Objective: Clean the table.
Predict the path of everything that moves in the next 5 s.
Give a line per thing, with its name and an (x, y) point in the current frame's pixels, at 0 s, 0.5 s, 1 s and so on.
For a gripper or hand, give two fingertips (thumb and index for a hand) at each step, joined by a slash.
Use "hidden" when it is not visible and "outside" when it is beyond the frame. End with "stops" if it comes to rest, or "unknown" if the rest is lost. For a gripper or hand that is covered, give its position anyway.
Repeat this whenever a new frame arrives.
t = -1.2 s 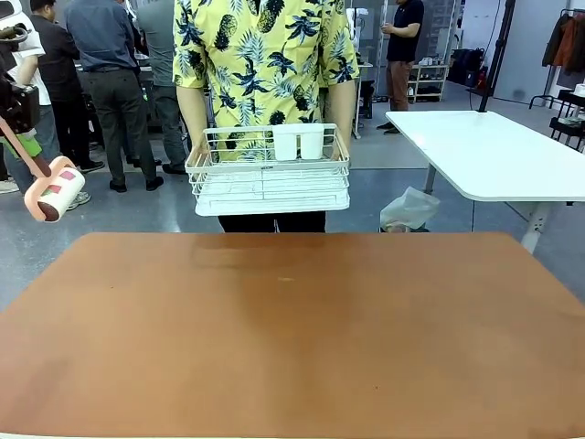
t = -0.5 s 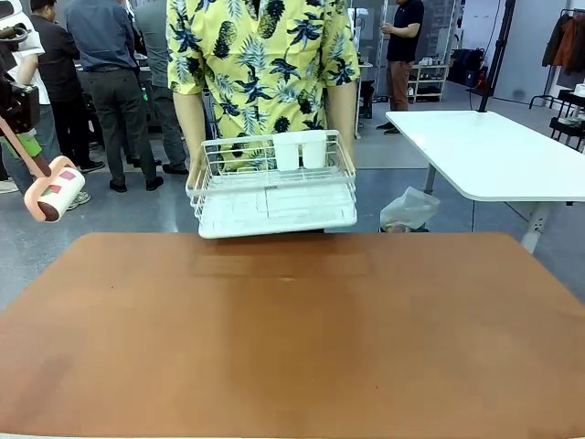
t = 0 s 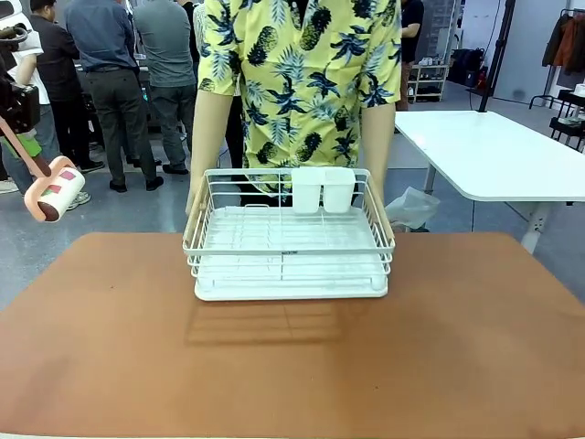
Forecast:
white wire dish rack: (289, 237) (292, 254) stops
pink lint roller: (45, 177) (45, 177) (45, 177) (50, 176) (65, 179) (84, 204) (103, 229) (107, 244) (108, 256) (108, 262) (105, 272)
hand on the left: (197, 211)/(190, 232) (193, 225)/(187, 247) (215, 214)/(216, 224) (241, 211)/(236, 220) stops
hand on the right: (377, 209)/(385, 230) (394, 225)/(400, 246) (383, 215)/(387, 223) (354, 210)/(357, 220) (319, 206)/(321, 217) (328, 205)/(330, 216) (336, 204)/(339, 216) stops
robot's left gripper: (34, 154)/(23, 154) (34, 154)/(23, 154) (34, 154)/(23, 154) (34, 154)/(23, 155) (61, 153)/(49, 157) (84, 177)/(79, 184) (94, 212)/(90, 219) (96, 237)/(92, 243) (101, 234)/(88, 252) (96, 237)/(80, 258) (86, 225)/(61, 254)

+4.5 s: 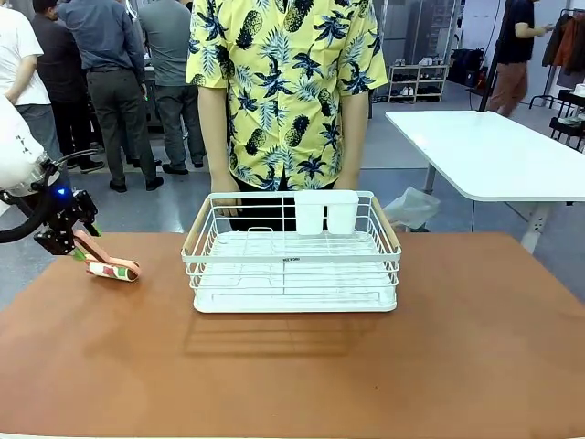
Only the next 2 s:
pink lint roller: (108, 262) (105, 272) (103, 280) stops
robot's left gripper: (96, 237)/(80, 258) (86, 225)/(61, 254) stops

